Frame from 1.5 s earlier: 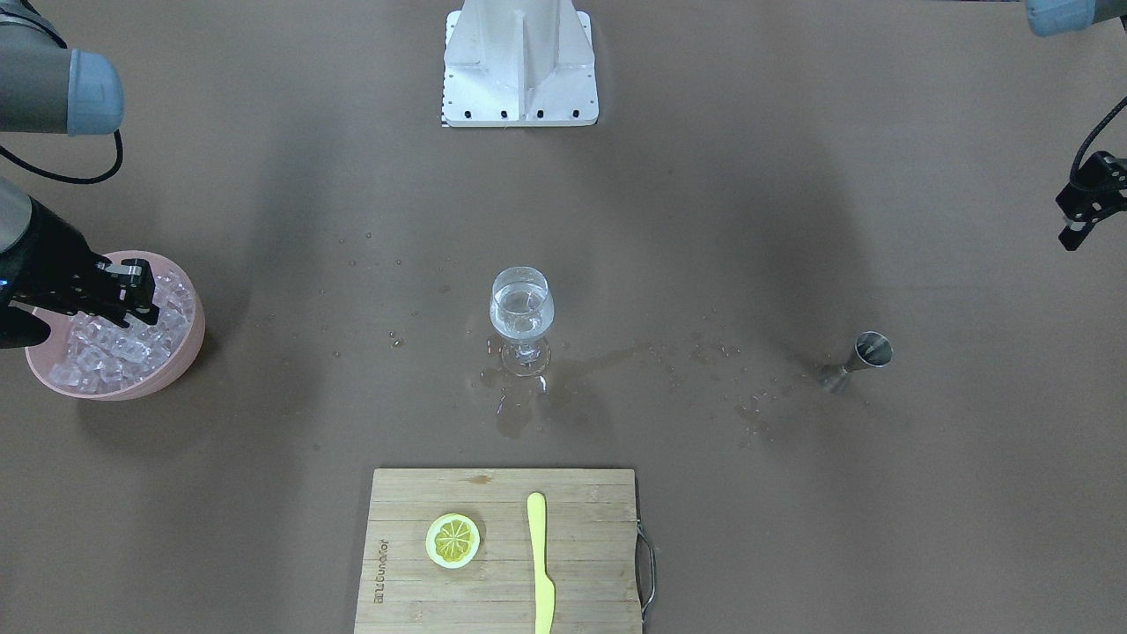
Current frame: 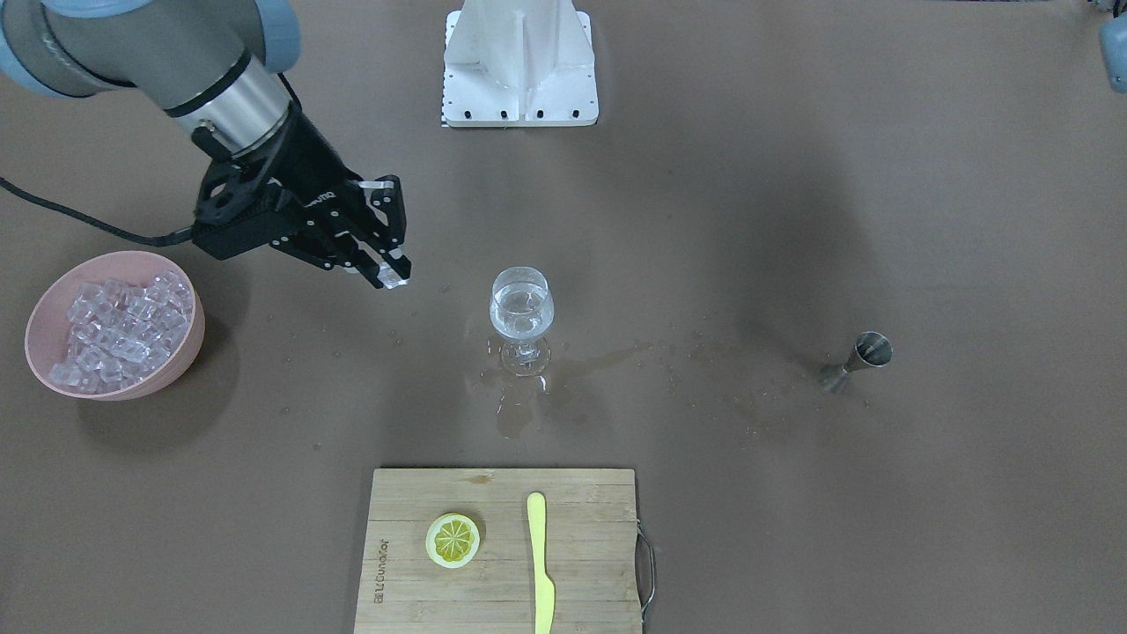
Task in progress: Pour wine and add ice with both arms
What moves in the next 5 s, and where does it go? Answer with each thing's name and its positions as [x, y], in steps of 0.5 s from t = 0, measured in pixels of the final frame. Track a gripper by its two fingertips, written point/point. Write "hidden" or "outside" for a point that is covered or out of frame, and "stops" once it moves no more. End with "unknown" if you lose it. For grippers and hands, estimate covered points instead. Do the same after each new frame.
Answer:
clear ice cube: [393, 275] [439, 284] [486, 293] [520, 301] [521, 307] stops
robot's right gripper: [446, 271]/[426, 279] [526, 270]/[506, 278] [530, 277]/[510, 285] [536, 272]/[493, 288] [421, 298]/[349, 324] [111, 349]/[35, 373] outside outside outside outside outside

